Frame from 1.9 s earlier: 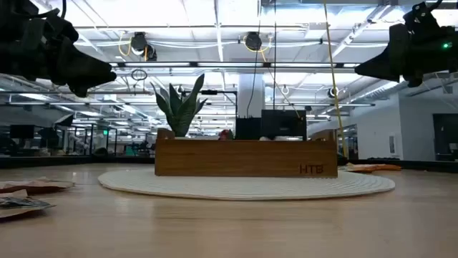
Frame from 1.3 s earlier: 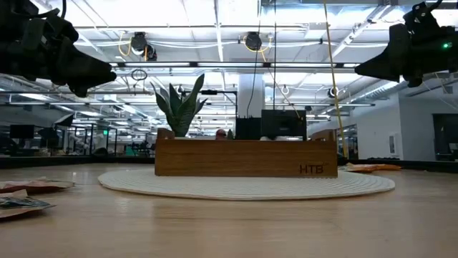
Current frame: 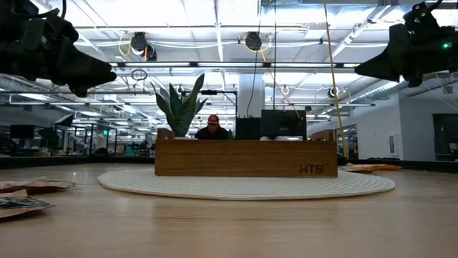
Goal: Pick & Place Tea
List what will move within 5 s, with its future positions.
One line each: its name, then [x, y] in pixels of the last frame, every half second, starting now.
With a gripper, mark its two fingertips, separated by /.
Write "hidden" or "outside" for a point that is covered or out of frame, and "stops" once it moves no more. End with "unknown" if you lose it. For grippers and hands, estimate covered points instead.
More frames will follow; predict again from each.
robot's right gripper: [356, 78]/[356, 78] [356, 78]/[356, 78] [356, 78]/[356, 78] [356, 78]/[356, 78] [356, 78]/[356, 78] [356, 78]/[356, 78] [356, 78]/[356, 78] [355, 77]/[356, 77] [355, 69]/[356, 69] [353, 57]/[353, 57] [321, 66]/[328, 67]

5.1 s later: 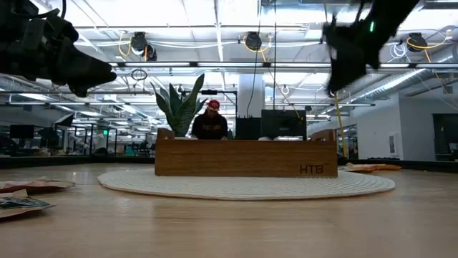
orange mango tea packet: [358, 168] [358, 168] [360, 168] [351, 165] [322, 148] [293, 131] [280, 128] [279, 132] [277, 137] stops
robot's right gripper: [329, 95]/[336, 95] [351, 156]/[362, 157] [358, 164]/[369, 163] [371, 180]/[377, 179] [347, 158]/[348, 158] [285, 98]/[285, 99] [280, 133]/[281, 133] [274, 111]/[275, 111] [271, 93]/[265, 93] [272, 124]/[263, 124] [281, 129]/[275, 130]

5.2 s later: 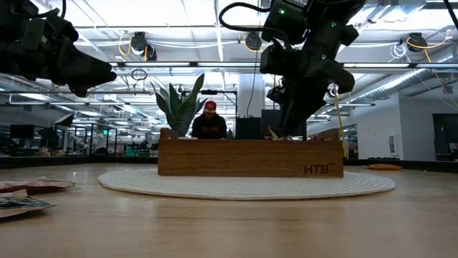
orange mango tea packet: [278, 138] [285, 130] [287, 123] [292, 122] [297, 122] [297, 124] [296, 131] [295, 137] [296, 142] stops
robot's right gripper: [282, 131]/[280, 131] [284, 113]/[284, 113] [297, 100]/[297, 100] [304, 103]/[304, 103] [302, 94]/[302, 94] [303, 96]/[303, 96] [302, 119]/[302, 119] [301, 116]/[301, 116] [299, 114]/[299, 112] [297, 110]/[298, 103] [351, 98]/[353, 93]

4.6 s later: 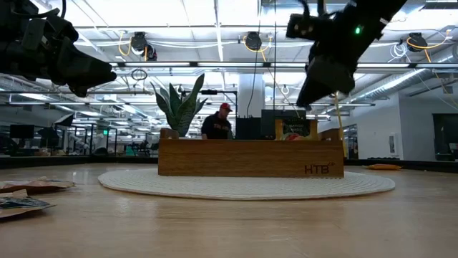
orange mango tea packet: [384, 167] [384, 167] [384, 167] [384, 167] [384, 167] [386, 167] [368, 154] [318, 112] [289, 90] [286, 129] [287, 137]
robot's right gripper: [298, 98]/[299, 92] [367, 114]/[369, 109] [372, 150]/[377, 146] [362, 155]/[370, 152] [368, 167]/[378, 162] [383, 166]/[386, 165] [361, 153]/[361, 153] [311, 92]/[311, 92] [290, 97]/[290, 97] [290, 113]/[290, 112] [284, 105]/[285, 98]

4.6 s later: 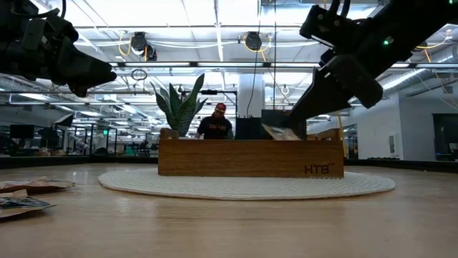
orange mango tea packet: [286, 136] [288, 138] [290, 139] [293, 142] stops
robot's right gripper: [288, 115]/[289, 112] [281, 95]/[282, 90] [285, 118]/[283, 120] [292, 121]/[289, 124] [286, 101]/[286, 101] [303, 147]/[303, 147] [311, 164]/[311, 164] [301, 154]/[301, 154] [291, 144]/[291, 144] [295, 81]/[295, 81] [302, 121]/[309, 120]

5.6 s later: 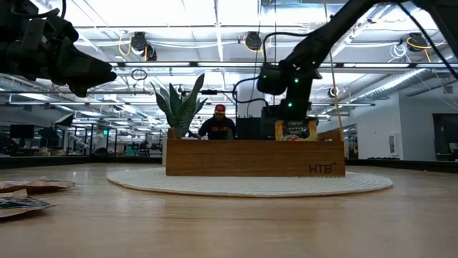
yellow tea packet: hidden hidden hidden hidden hidden [285, 72] [291, 115] [296, 140] [296, 142] [296, 142] [302, 145]
robot's right gripper: [282, 151]/[292, 147] [303, 162]/[313, 157] [309, 160]/[316, 154] [315, 168]/[318, 166] [315, 139]/[315, 139] [284, 74]/[284, 74] [292, 114]/[292, 113] [294, 119]/[295, 113] [282, 103]/[282, 103] [307, 143]/[307, 143] [309, 166]/[309, 166]

